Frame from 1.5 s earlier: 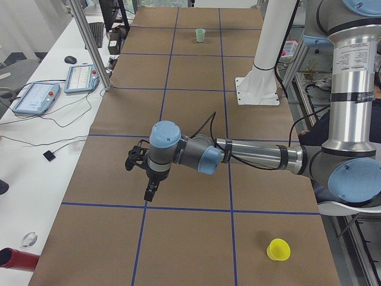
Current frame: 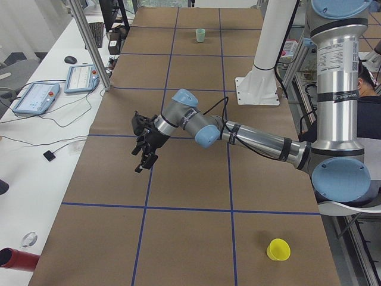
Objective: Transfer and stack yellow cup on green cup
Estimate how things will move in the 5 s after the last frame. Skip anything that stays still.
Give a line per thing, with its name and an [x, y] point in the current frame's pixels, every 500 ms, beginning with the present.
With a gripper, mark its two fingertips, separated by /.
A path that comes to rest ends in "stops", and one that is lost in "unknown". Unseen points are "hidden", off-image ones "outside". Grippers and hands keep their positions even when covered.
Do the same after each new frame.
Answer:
robot's left gripper: [136, 171]/[133, 154] [153, 186]/[141, 175] [176, 193]/[158, 188] [201, 206]/[180, 209] [227, 217]/[207, 228] [248, 228]/[233, 244] [266, 233]/[256, 253] [270, 232]/[263, 253] [272, 237]/[265, 258] [275, 240]/[269, 261] [279, 240]/[274, 262]

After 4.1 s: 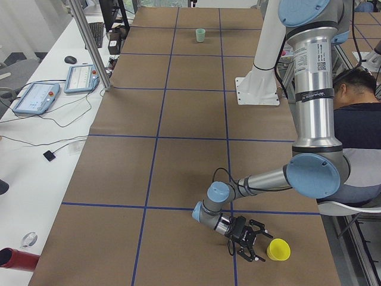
yellow cup: [278, 250] [278, 250] [278, 250] [279, 251] [280, 254] [283, 258] [293, 269] [301, 278] hidden hidden hidden
robot's left gripper: [273, 238]/[266, 260] [276, 239]/[270, 261] [280, 241]/[276, 263] [284, 243]/[281, 266] [287, 247]/[284, 271] [289, 252]/[286, 270] [293, 257]/[290, 275] [313, 276]/outside outside outside outside

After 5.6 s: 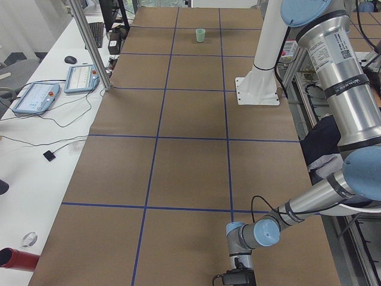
yellow cup: hidden hidden [191, 278] [157, 233] [124, 187] [120, 151] [133, 119] [146, 90] [161, 75] [174, 64] [182, 63]
robot's left gripper: outside outside outside [131, 250]/[127, 234] [106, 203]/[109, 187] [113, 158]/[121, 144] [129, 123]/[141, 113] [142, 94]/[156, 88] [158, 78]/[171, 76] [171, 70]/[183, 69] [177, 69]/[188, 67]
robot's right gripper: [187, 5]/[184, 1] [186, 5]/[184, 1] [185, 5]/[184, 1] [185, 5]/[184, 1] [185, 5]/[184, 1] [185, 4]/[184, 1] [184, 4]/[183, 0] [183, 4]/[182, 1] [179, 3]/[179, 2] [175, 11]/[176, 10] [177, 19]/[178, 20]

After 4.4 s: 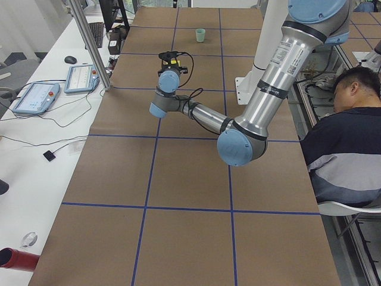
yellow cup: [172, 64] [180, 63] [187, 61] [192, 58] [194, 57] stops
robot's left gripper: [169, 70]/[181, 68] [176, 70]/[187, 68] [181, 66]/[191, 64] [187, 61]/[197, 59] [189, 60]/[199, 58] stops
robot's right gripper: [176, 9]/[176, 8] [176, 16]/[177, 17] [179, 31]/[181, 31] [181, 41]/[182, 41] [184, 45]/[185, 44] [188, 49]/[188, 47] [190, 51]/[190, 49] [192, 53]/[192, 51] [195, 52]/[194, 50] [197, 56]/[196, 54] [197, 56]/[197, 56]

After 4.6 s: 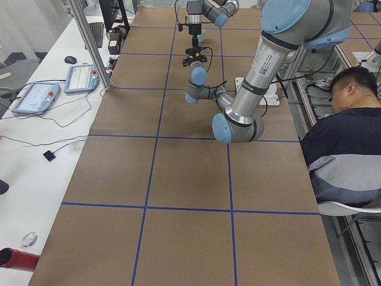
yellow cup: [195, 55] [193, 54] [190, 52] [188, 51] [180, 40] [173, 29] [172, 22] [178, 17] [183, 12] stops
robot's left gripper: [189, 57]/[199, 55] [190, 59]/[200, 57] [191, 59]/[205, 56] [190, 61]/[204, 58] [187, 61]/[200, 58] [176, 66]/[189, 61] [156, 74]/[169, 69] [135, 100]/[148, 92] [121, 134]/[135, 124] [123, 182]/[136, 168] [146, 220]/[154, 200]
robot's right gripper: [197, 57]/[196, 54] [197, 56]/[196, 55] [193, 53]/[193, 53] [188, 48]/[188, 48] [177, 38]/[177, 38] [169, 25]/[169, 25] [172, 16]/[172, 16] [178, 9]/[178, 9] [183, 8]/[183, 8] [185, 9]/[185, 9] [186, 9]/[186, 9]

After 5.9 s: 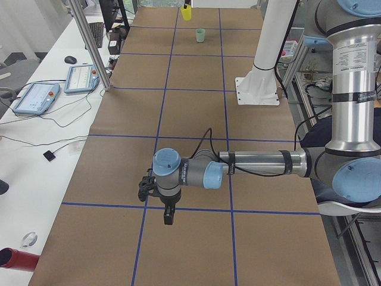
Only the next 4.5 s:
yellow cup: [186, 12] [194, 17] [197, 20] [199, 22] [200, 24] [200, 26] [200, 29] [201, 32] stops
robot's right gripper: [187, 11]/[187, 11] [194, 14]/[194, 14] [200, 14]/[200, 14] [200, 17]/[200, 17] [200, 20]/[200, 20] [199, 22]/[199, 22] [198, 23]/[198, 22] [199, 24]/[198, 21] [200, 23]/[198, 19] [197, 21]/[195, 16]

